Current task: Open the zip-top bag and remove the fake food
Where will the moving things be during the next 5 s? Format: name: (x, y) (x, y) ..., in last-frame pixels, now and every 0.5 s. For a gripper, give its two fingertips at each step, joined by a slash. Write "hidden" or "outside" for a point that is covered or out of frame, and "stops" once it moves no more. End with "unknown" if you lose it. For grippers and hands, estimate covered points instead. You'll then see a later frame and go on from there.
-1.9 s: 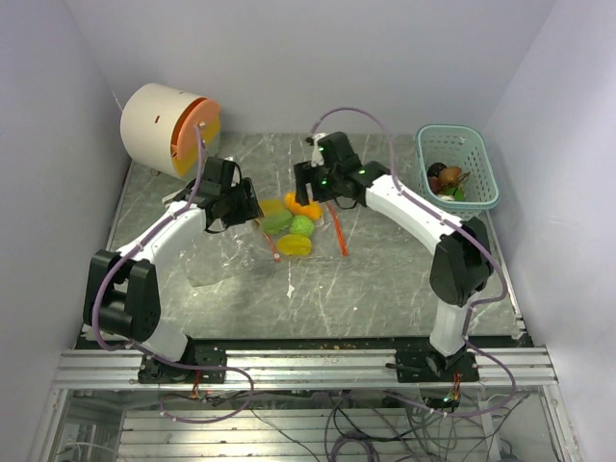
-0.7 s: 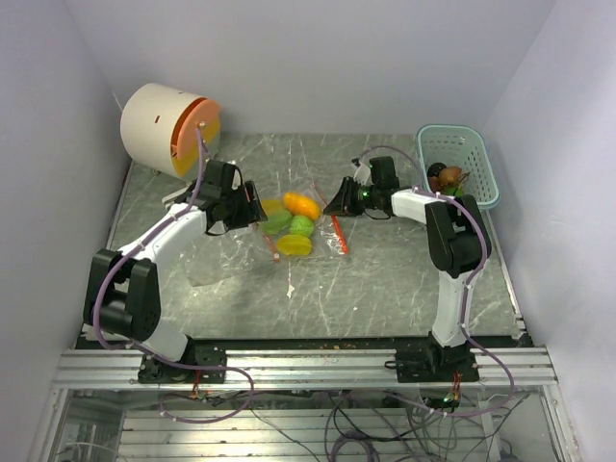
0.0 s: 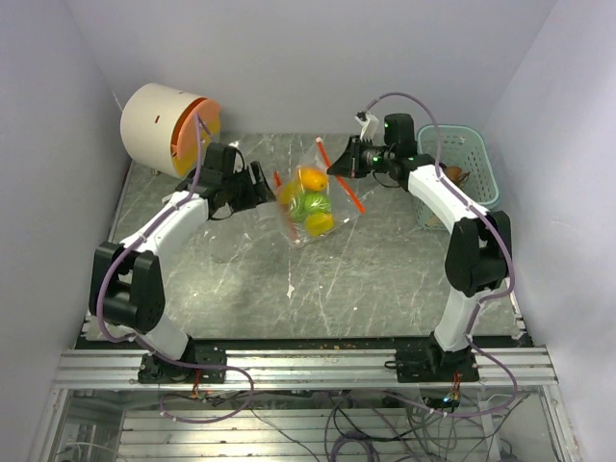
clear zip bag with orange zipper: (319, 193) (330, 193) (333, 190) (335, 190) (333, 189) (315, 186) (316, 201) (316, 199) (318, 210) (315, 206) (312, 202)
empty clear zip bag: (246, 216) (269, 220) stops
orange fake mango: (312, 179) (315, 186) (314, 182) (315, 181) (312, 181) (292, 178) (293, 194) (292, 194) (293, 203) (292, 198) (292, 193)
round green fake fruit: (317, 204) (320, 215) (322, 217) (324, 216) (322, 214) (303, 204) (303, 225) (302, 222) (302, 232) (301, 227) (300, 223)
yellow fake starfruit: (320, 223) (324, 235) (330, 237) (332, 236) (330, 233) (308, 216) (305, 241) (304, 235) (302, 250) (302, 244) (301, 239)
long green fake vegetable: (298, 206) (315, 214) (318, 214) (319, 212) (317, 210) (298, 202) (296, 221) (296, 219) (296, 229) (296, 224) (295, 220)
yellow fake pepper: (289, 193) (308, 191) (308, 189) (309, 188) (306, 187) (287, 180) (288, 195) (286, 194) (288, 203) (287, 199) (287, 194)
robot's left gripper: (255, 205)/(277, 198) (283, 154)/(301, 156) (303, 134)/(307, 143) (319, 131)/(313, 141) (323, 146)/(322, 147) (300, 144)/(300, 144) (304, 161)/(304, 161) (304, 164)/(304, 164) (304, 167)/(304, 167) (304, 164)/(304, 164) (301, 159)/(301, 159)
robot's right gripper: (328, 172)/(328, 172) (329, 169)/(329, 169) (326, 159)/(326, 159) (328, 154)/(328, 154) (329, 154)/(329, 154) (339, 152)/(342, 151) (300, 152)/(308, 147) (301, 144)/(303, 143) (299, 143)/(300, 143) (300, 149)/(301, 148) (304, 147)/(304, 147)

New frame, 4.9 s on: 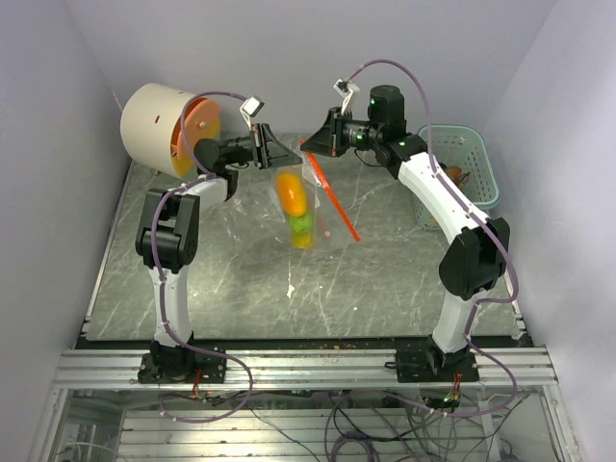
clear zip bag with orange zipper: (313, 202) (311, 203) (309, 204) (312, 206) (320, 207) (326, 206) (327, 207) (326, 208) stops
orange fake mango: (292, 193) (295, 193) (298, 192) (302, 195) (308, 197) stops
round green fake fruit: (300, 223) (299, 222) (298, 221) (301, 224) (310, 227) stops
yellow fake starfruit: (301, 239) (299, 238) (298, 237) (300, 240) (310, 242) stops
long green fake vegetable: (295, 220) (295, 219) (295, 218) (297, 221) (306, 223) stops
yellow fake pepper: (287, 194) (290, 195) (294, 195) (298, 198) (305, 201) stops
robot's left gripper: (303, 162)/(303, 162) (300, 140)/(300, 140) (303, 142)/(299, 144) (326, 141)/(321, 147) (327, 148)/(325, 151) (326, 135)/(321, 141) (329, 142)/(326, 145) (337, 151)/(335, 153) (335, 157)/(333, 158) (333, 156)/(333, 157) (330, 153)/(330, 153)
robot's right gripper: (302, 147)/(303, 147) (308, 146)/(308, 146) (313, 153)/(313, 153) (310, 159)/(310, 159) (319, 156)/(319, 155) (319, 162)/(319, 162) (324, 160)/(324, 160) (325, 161)/(325, 161) (326, 163)/(326, 163) stops

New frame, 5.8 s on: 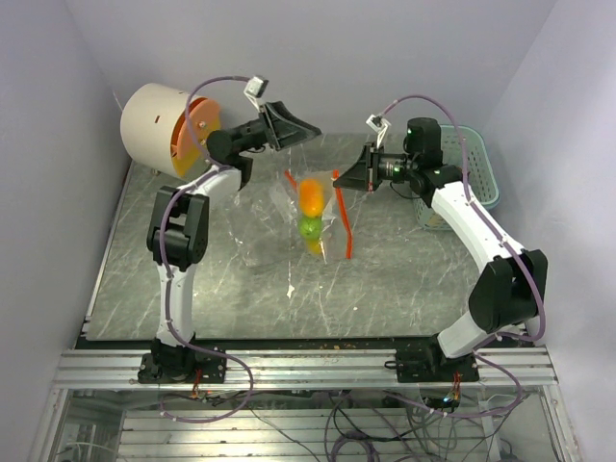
clear zip bag with orange zipper: (322, 216) (326, 216) (318, 207) (308, 195) (301, 186) (302, 189) (308, 197) stops
orange fake mango: (311, 198) (311, 199) (302, 195) (292, 189) (284, 184) (282, 184) (285, 188) stops
round green fake fruit: (310, 228) (311, 229) (309, 222) (305, 212) (301, 205) (298, 207) (300, 213) stops
yellow fake starfruit: (314, 245) (316, 245) (315, 238) (312, 228) (309, 221) (305, 222) (307, 226) stops
long green fake vegetable: (306, 224) (307, 225) (302, 219) (296, 210) (290, 204) (289, 206) (292, 211) stops
yellow fake pepper: (306, 201) (306, 202) (296, 200) (283, 196) (274, 193) stops
robot's left gripper: (325, 135)/(319, 139) (345, 168)/(341, 170) (341, 171)/(341, 171) (320, 149)/(319, 149) (279, 122)/(279, 122) (293, 131)/(293, 131) (313, 146)/(313, 146) stops
robot's right gripper: (335, 183)/(335, 183) (333, 177)/(333, 177) (332, 177)/(332, 177) (334, 190)/(334, 190) (341, 211)/(341, 211) (342, 204)/(348, 202) (334, 173)/(345, 173) (336, 178)/(344, 178) (337, 182)/(346, 181) (334, 189)/(342, 187) (347, 180)/(356, 178)

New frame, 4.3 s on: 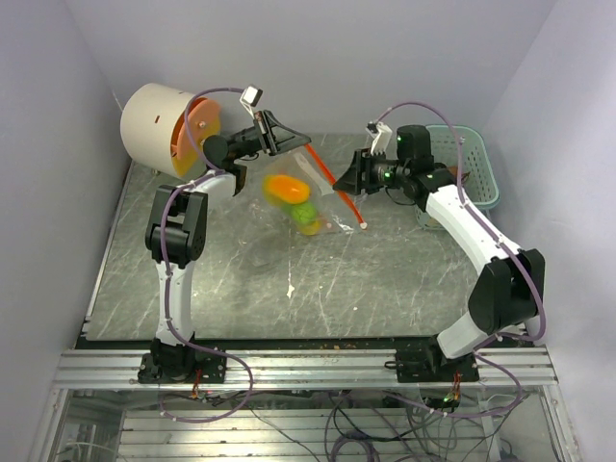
clear zip bag with orange zipper: (310, 194) (310, 194) (310, 194) (309, 194) (309, 192) (310, 187) (341, 181) (336, 187) (331, 189) (332, 188) (312, 170)
empty clear zip bag: (273, 220) (273, 220) (273, 220) (273, 220) (274, 220) (276, 220) (293, 212) (285, 215) (280, 217) (280, 217) (267, 220)
orange fake mango: (288, 189) (288, 190) (287, 190) (286, 190) (284, 191) (285, 189) (331, 175) (326, 182) (318, 186) (318, 184) (295, 163)
round green fake fruit: (304, 213) (305, 214) (304, 214) (304, 214) (303, 213) (305, 209) (344, 200) (339, 206) (331, 209) (332, 207) (311, 189)
yellow fake starfruit: (310, 225) (311, 225) (311, 225) (312, 225) (313, 224) (315, 223) (356, 213) (350, 220) (344, 224) (346, 221) (322, 204)
long green fake vegetable: (295, 211) (295, 211) (294, 211) (293, 211) (293, 210) (295, 208) (339, 201) (334, 205) (327, 206) (328, 204) (304, 187)
yellow fake pepper: (275, 194) (273, 195) (273, 196) (273, 196) (272, 197) (275, 197) (330, 184) (324, 188) (315, 192) (315, 191) (291, 169)
robot's left gripper: (313, 142)/(313, 142) (313, 142)/(313, 142) (314, 143)/(314, 143) (314, 142)/(314, 142) (314, 142)/(314, 142) (309, 135)/(308, 131) (302, 95)/(322, 85) (314, 158)/(341, 151) (298, 152)/(327, 144) (296, 176)/(317, 170) (305, 141)/(306, 141)
robot's right gripper: (334, 186)/(343, 184) (337, 185)/(346, 183) (349, 177)/(358, 175) (345, 185)/(354, 183) (339, 192)/(347, 191) (335, 173)/(335, 173) (345, 154)/(345, 154) (337, 158)/(337, 158) (337, 158)/(337, 158) (336, 158)/(336, 158) (321, 149)/(321, 149)

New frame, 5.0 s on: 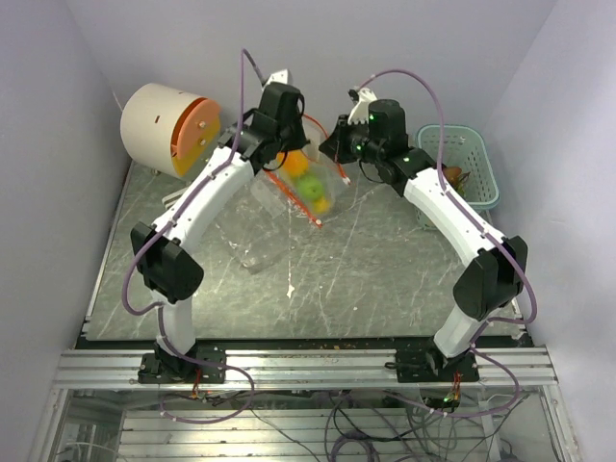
clear zip bag with orange zipper: (311, 168) (299, 180) (301, 193) (310, 198) (314, 202) (316, 203) (318, 202) (320, 202) (327, 204) stops
empty clear zip bag: (266, 220) (265, 220) (265, 219) (267, 219) (269, 219) (266, 219) (263, 219) (264, 219) (273, 224) (276, 227) (277, 228)
orange fake mango: (294, 162) (291, 168) (298, 180) (308, 186) (317, 190) (319, 192) (319, 193) (321, 193) (331, 195) stops
round green fake fruit: (310, 188) (298, 197) (299, 210) (304, 212) (308, 215) (308, 216) (308, 217) (309, 217) (323, 220) (330, 222) (332, 222)
yellow fake starfruit: (321, 203) (293, 213) (284, 223) (289, 224) (291, 225) (290, 225) (290, 225) (291, 226) (303, 228) (311, 227) (313, 228)
long green fake vegetable: (302, 186) (289, 195) (285, 203) (289, 202) (292, 203) (293, 203) (293, 203) (295, 205) (308, 208) (315, 210) (317, 211)
yellow fake pepper: (290, 167) (284, 176) (285, 185) (290, 188) (294, 189) (296, 188) (298, 187) (301, 188) (309, 190) stops
robot's left gripper: (304, 137)/(305, 137) (286, 124)/(287, 124) (306, 168)/(307, 168) (328, 172)/(328, 173) (330, 177)/(330, 177) (300, 174)/(329, 178) (271, 181)/(296, 175) (282, 196)/(301, 192) (307, 204)/(307, 204) (316, 193)/(316, 193) (315, 195)/(316, 195)
robot's right gripper: (319, 147)/(319, 147) (301, 161)/(301, 161) (342, 200)/(342, 200) (344, 173)/(344, 173) (325, 191)/(325, 191) (324, 192)/(324, 192) (328, 198)/(328, 198) (332, 198)/(332, 198) (334, 203)/(334, 203) (330, 204)/(341, 208) (332, 208)/(344, 211)

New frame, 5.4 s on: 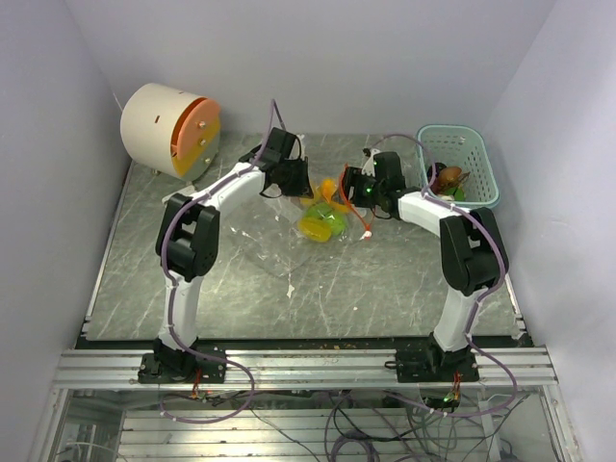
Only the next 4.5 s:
clear zip bag with orange zipper: (331, 206) (333, 203) (335, 201) (342, 201) (348, 210) (348, 215) (344, 212) (337, 206) (330, 201) (329, 200)
empty clear zip bag: (278, 228) (278, 229) (281, 232) (288, 234) (292, 235) (292, 236) (288, 237) (282, 239) (277, 240) (276, 241)
orange fake mango: (334, 194) (330, 190) (333, 183) (342, 179) (341, 192) (338, 199) (343, 196) (351, 191) (359, 186) (422, 158)
round green fake fruit: (333, 222) (336, 219) (335, 218) (339, 218) (343, 226) (344, 232) (341, 229) (335, 223) (330, 217) (329, 216)
yellow fake starfruit: (314, 229) (319, 228) (318, 228) (321, 228) (325, 234) (325, 238) (322, 236) (317, 233) (312, 230) (311, 229)
long green fake vegetable: (318, 212) (320, 210) (318, 208) (324, 207) (329, 213) (330, 219) (325, 217) (318, 213) (311, 209) (310, 209)
yellow fake pepper: (311, 196) (310, 195) (310, 191) (318, 188) (324, 195) (324, 201) (318, 202) (308, 201) (299, 200) (297, 200)
robot's left gripper: (315, 198)/(316, 198) (318, 200)/(319, 200) (314, 205)/(314, 205) (293, 191)/(294, 191) (287, 184)/(294, 181) (319, 180)/(337, 172) (328, 197)/(330, 196) (318, 199)/(319, 199) (290, 183)/(290, 183) (290, 184)/(290, 184)
robot's right gripper: (333, 198)/(348, 200) (330, 199)/(344, 200) (336, 198)/(347, 197) (346, 196)/(358, 196) (348, 209)/(359, 208) (345, 216)/(356, 216) (346, 218)/(356, 217) (351, 219)/(362, 219) (358, 207)/(370, 208) (416, 157)/(429, 162)

